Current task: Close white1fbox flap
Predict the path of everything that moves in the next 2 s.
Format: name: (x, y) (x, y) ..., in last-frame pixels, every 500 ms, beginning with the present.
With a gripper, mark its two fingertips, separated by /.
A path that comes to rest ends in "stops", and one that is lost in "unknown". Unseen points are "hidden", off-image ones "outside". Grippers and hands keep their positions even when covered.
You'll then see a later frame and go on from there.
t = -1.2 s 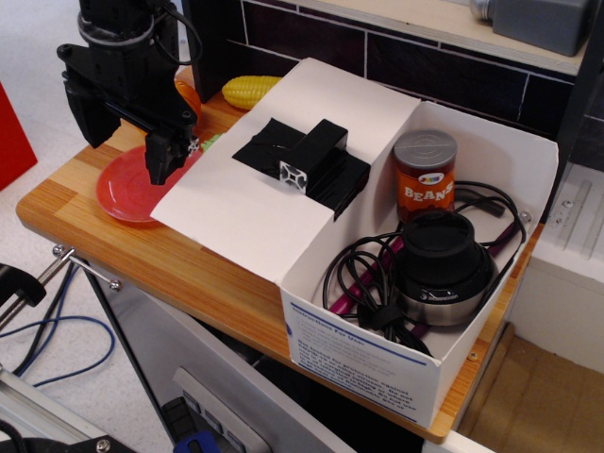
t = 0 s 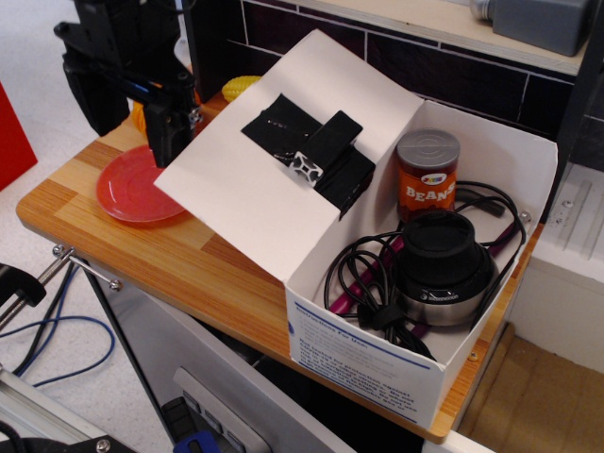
white cardboard box flap: (293, 153) (314, 140) (375, 162) (420, 200) (419, 223)
black robot gripper: (103, 134)/(163, 166) (138, 92)/(210, 138) (225, 91)/(309, 151) (320, 158)/(408, 213) (382, 238)/(474, 279)

